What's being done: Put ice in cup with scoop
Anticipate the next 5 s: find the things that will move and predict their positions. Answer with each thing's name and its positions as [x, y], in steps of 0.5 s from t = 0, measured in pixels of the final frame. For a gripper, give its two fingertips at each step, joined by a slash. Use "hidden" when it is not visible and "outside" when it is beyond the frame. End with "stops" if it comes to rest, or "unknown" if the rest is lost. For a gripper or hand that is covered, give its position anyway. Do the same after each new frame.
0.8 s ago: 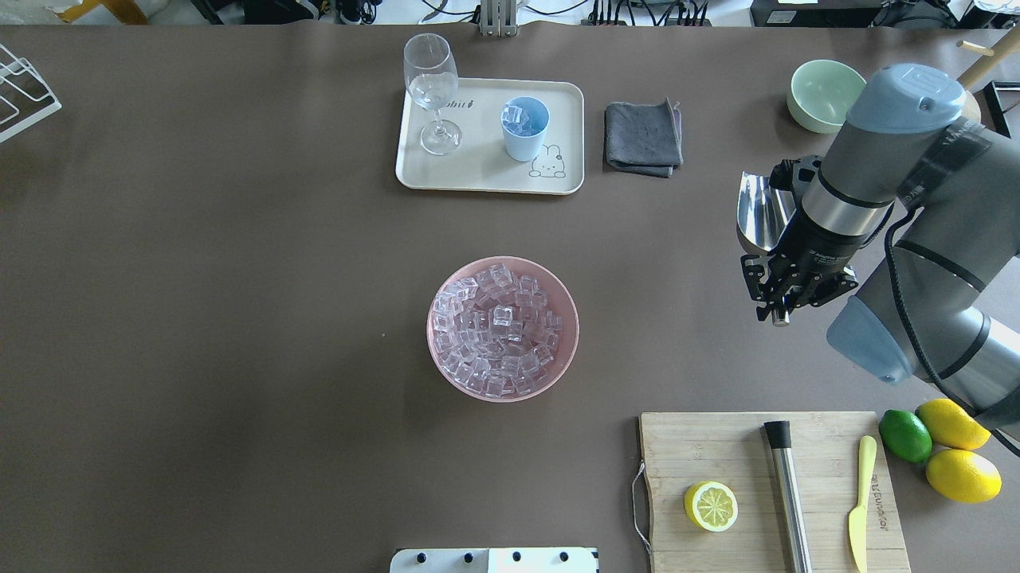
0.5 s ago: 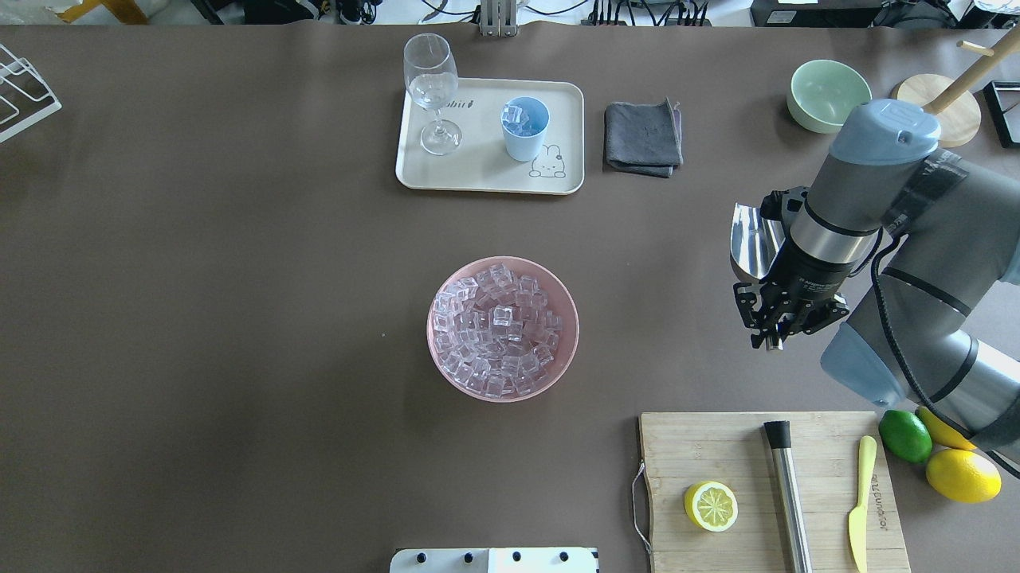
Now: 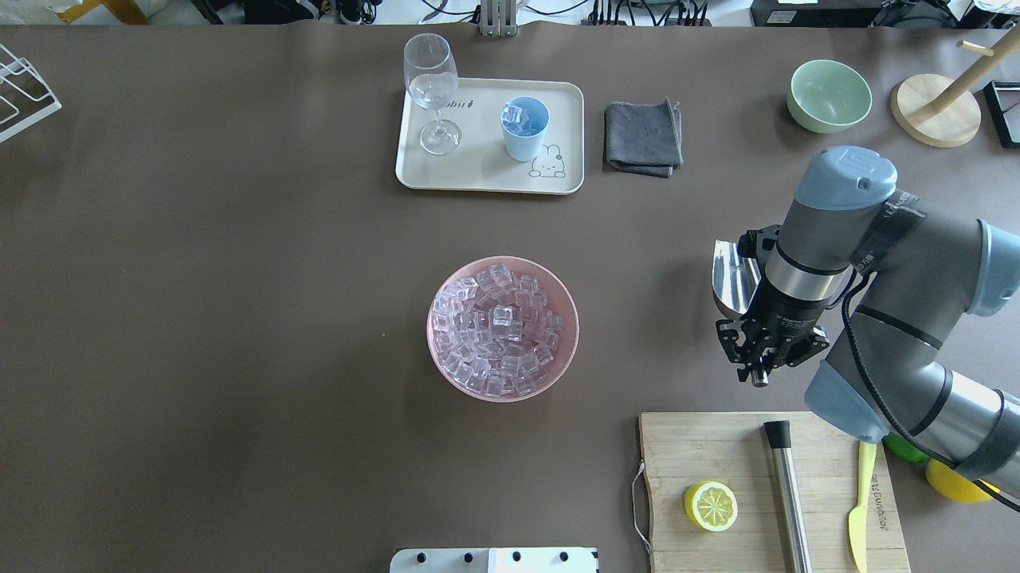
robot's right gripper: [740, 379]/[755, 380] [744, 386]/[759, 386] [744, 386]/[759, 386] [721, 379]/[776, 380] [730, 326]/[794, 329] [810, 245]/[876, 245] [976, 226]/outside outside outside outside outside

